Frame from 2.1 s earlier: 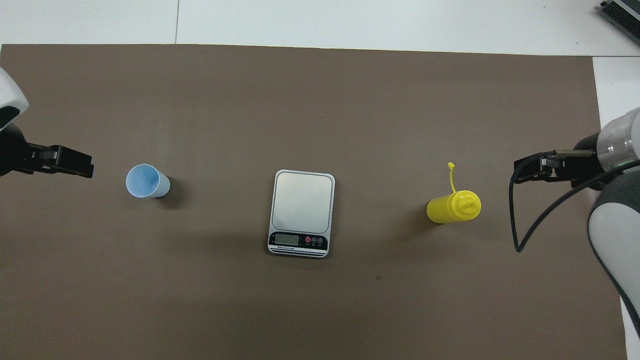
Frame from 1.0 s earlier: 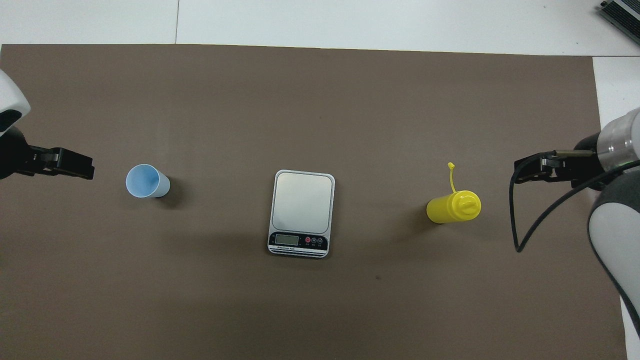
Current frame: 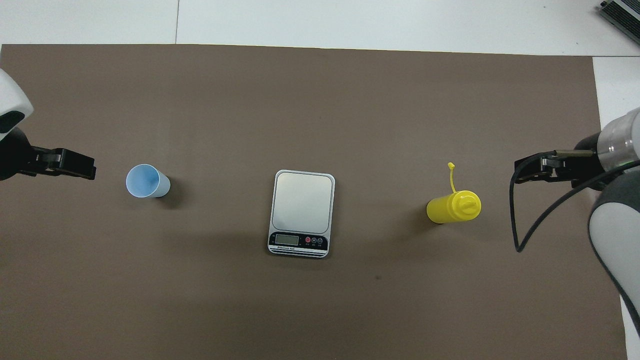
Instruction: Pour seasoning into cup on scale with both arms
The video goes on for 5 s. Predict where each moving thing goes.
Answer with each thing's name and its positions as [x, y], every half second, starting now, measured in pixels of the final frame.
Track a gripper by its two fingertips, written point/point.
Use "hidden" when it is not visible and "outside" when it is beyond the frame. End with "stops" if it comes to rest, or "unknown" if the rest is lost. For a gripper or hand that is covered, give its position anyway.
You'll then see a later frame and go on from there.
light blue cup: [148, 181] [148, 181] [148, 181] [148, 181] [148, 181] [148, 181] [148, 181] [145, 173] [140, 162] [183, 154] [252, 167]
robot's left gripper: [88, 172]/[32, 169] [91, 174]/[36, 171] [89, 173]/[34, 170] [89, 173]/[34, 171] [93, 165]/[44, 167] [120, 160]/[80, 166] [137, 175]/[100, 184] [144, 180]/[130, 183] [131, 171]/[130, 172] [165, 149]/[164, 150] [248, 169]/[246, 170]

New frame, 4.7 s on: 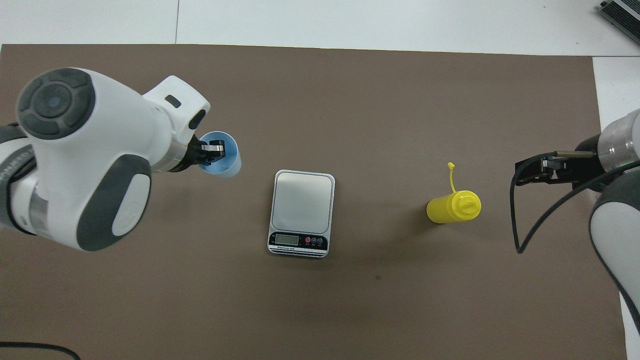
light blue cup: [219, 154] [280, 178] [297, 192] [306, 199] stops
robot's left gripper: [208, 158]/[206, 159] [266, 180]/[264, 180] [289, 197]/[287, 197] [293, 199]/[291, 199] [297, 198]/[288, 199] [280, 168]/[240, 175] [206, 155]/[161, 159] [139, 163]/[90, 158] [86, 160]/[29, 157] [82, 159]/[26, 157] [76, 159]/[20, 157]
robot's right gripper: [573, 184]/[520, 180] [573, 184]/[519, 180] [576, 184]/[523, 179] [576, 184]/[523, 179] [574, 184]/[521, 179] [574, 173]/[521, 168] [568, 161]/[519, 151] [546, 163]/[511, 132] [510, 181]/[488, 145] [482, 208]/[467, 173] [467, 226]/[454, 191]

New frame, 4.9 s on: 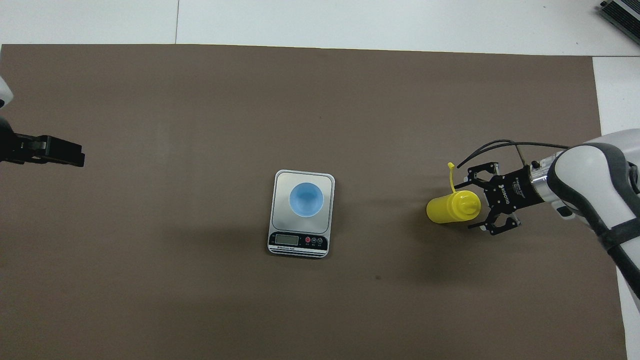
yellow squeeze bottle: [454, 207] [454, 207] [456, 197] [423, 186] [385, 174] [371, 160] [366, 150] [360, 140] stops
robot's right gripper: [469, 224]/[456, 189] [456, 224]/[447, 195] [454, 213]/[447, 189] [437, 194]/[431, 172] [397, 186]/[391, 164] [390, 165]/[382, 143] [378, 154]/[364, 135] [364, 153]/[349, 136] stops

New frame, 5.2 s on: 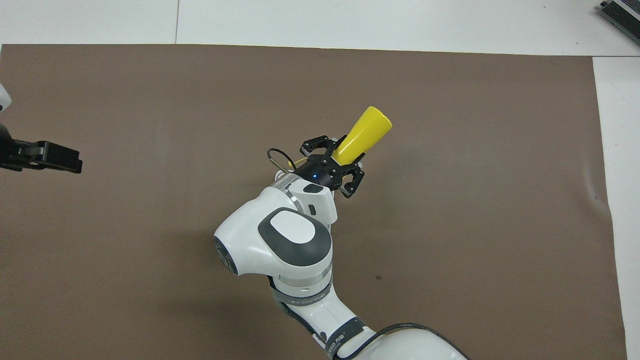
yellow squeeze bottle: [356, 142] [349, 147] [353, 143] [364, 149] [362, 171] [374, 190] [423, 203] [459, 206] [464, 207] stops
robot's right gripper: [361, 154]/[345, 139] [354, 159]/[338, 143] [357, 155]/[341, 139] [364, 163]/[352, 144] [383, 174]/[374, 152] [390, 198]/[381, 177] [426, 211]/[411, 193] [467, 215]/[455, 196] [463, 219]/[455, 197] [475, 219]/[462, 182] [520, 206]/[495, 171]

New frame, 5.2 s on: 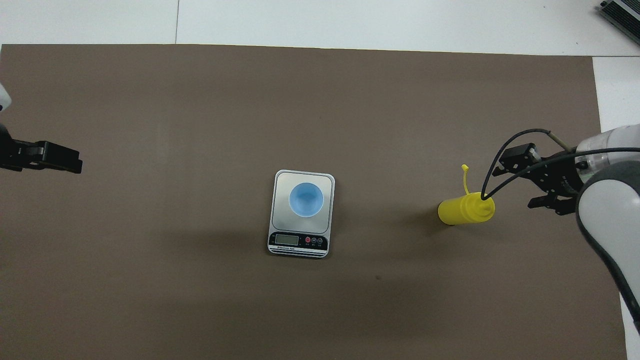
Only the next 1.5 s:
robot's right gripper: [529, 201]/[496, 173] [565, 176]/[518, 165] [587, 164]/[532, 157] [580, 182]/[526, 176]

